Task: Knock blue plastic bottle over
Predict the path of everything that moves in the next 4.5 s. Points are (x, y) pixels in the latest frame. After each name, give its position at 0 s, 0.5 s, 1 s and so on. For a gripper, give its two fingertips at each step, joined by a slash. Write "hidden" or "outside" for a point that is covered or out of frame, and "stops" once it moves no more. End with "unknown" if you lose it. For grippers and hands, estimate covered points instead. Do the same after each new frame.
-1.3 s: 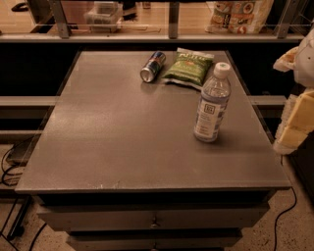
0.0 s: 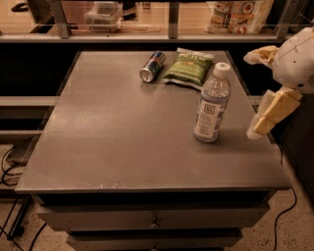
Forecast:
clear plastic bottle with white cap: (212, 104) (209, 104) (206, 105) (203, 106) (201, 104) (198, 96) (192, 79) (188, 72) (191, 85) (193, 93)
robot gripper: (251, 135)/(245, 58) (232, 129)/(230, 72) (213, 124)/(215, 85) (199, 120)/(203, 97) (197, 118)/(200, 98) (195, 111)/(197, 91) (190, 95)/(192, 76) (187, 88)/(189, 71) (190, 100)/(192, 82) (192, 108)/(193, 90)

